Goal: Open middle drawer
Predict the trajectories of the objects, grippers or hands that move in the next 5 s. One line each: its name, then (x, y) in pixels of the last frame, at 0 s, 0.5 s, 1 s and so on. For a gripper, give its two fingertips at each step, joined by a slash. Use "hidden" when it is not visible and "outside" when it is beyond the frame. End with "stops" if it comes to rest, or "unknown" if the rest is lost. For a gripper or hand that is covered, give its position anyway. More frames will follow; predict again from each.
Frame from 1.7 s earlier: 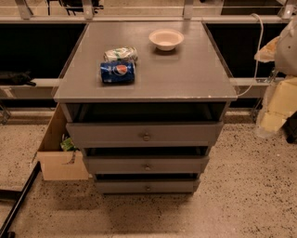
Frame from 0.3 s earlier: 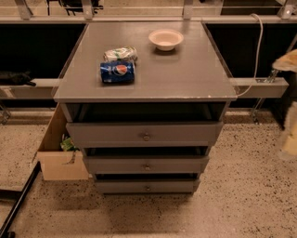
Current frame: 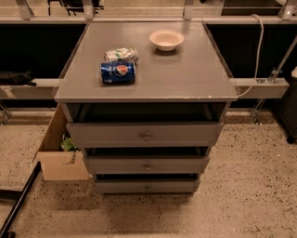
robot gripper: (292, 73)/(295, 164) outside outside (287, 111)/(295, 196) (257, 113)/(287, 197) (229, 116)/(283, 197) (228, 121)/(284, 201) (220, 131)/(274, 208) (202, 147)/(253, 215) (194, 139)/(239, 204) (173, 126)/(206, 184)

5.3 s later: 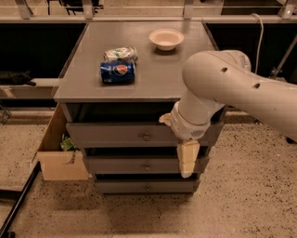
robot gripper: (160, 119)/(186, 176) (164, 131)/(188, 190) (168, 143)/(191, 204) (174, 156)/(196, 221) (171, 151)/(188, 209) (170, 151)/(184, 208) (168, 152)/(181, 208) (169, 155)/(179, 210) (169, 158)/(178, 212) (169, 160)/(177, 213) (167, 158)/(176, 213)

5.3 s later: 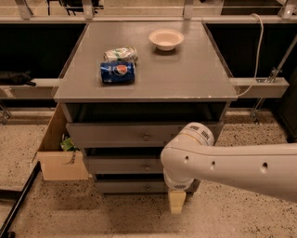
robot gripper: (166, 157)/(176, 213) (159, 155)/(177, 210) (157, 153)/(178, 209) (157, 154)/(177, 209) (156, 158)/(174, 211) (156, 159)/(172, 211) (156, 162)/(170, 214) (156, 166)/(169, 217) (163, 170)/(171, 220) (168, 173)/(173, 224) (168, 173)/(171, 223)

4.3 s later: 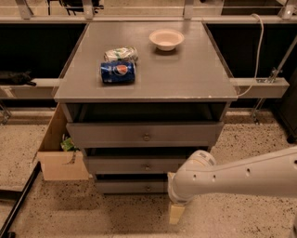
robot gripper: (168, 173)/(173, 224) (168, 173)/(172, 223) (167, 173)/(170, 223) (165, 172)/(168, 222) (159, 171)/(163, 220) (153, 170)/(158, 218) (151, 169)/(157, 217) (150, 166)/(158, 213) (148, 160)/(160, 205) (147, 161)/(160, 206) (145, 162)/(160, 207)

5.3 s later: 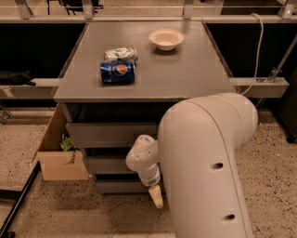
robot gripper: (144, 162)/(160, 207) (145, 163)/(161, 208) (153, 166)/(168, 213) (161, 172)/(176, 221) (165, 177)/(180, 226) (170, 177)/(182, 227) (176, 178)/(181, 228) (177, 177)/(176, 226) (172, 177)/(171, 226) (173, 177)/(171, 226) (176, 178)/(171, 227)

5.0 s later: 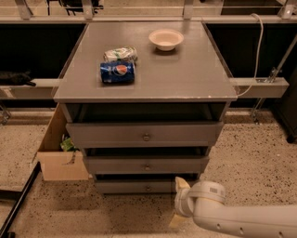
robot gripper: (176, 178)/(171, 227) (178, 177)/(168, 225) (178, 174)/(166, 221) (179, 169)/(163, 214) (179, 165)/(161, 208) (176, 161)/(158, 202) (174, 159)/(155, 199) (170, 156)/(154, 197) (162, 152)/(152, 194) (156, 150)/(150, 192) (155, 151)/(151, 193)

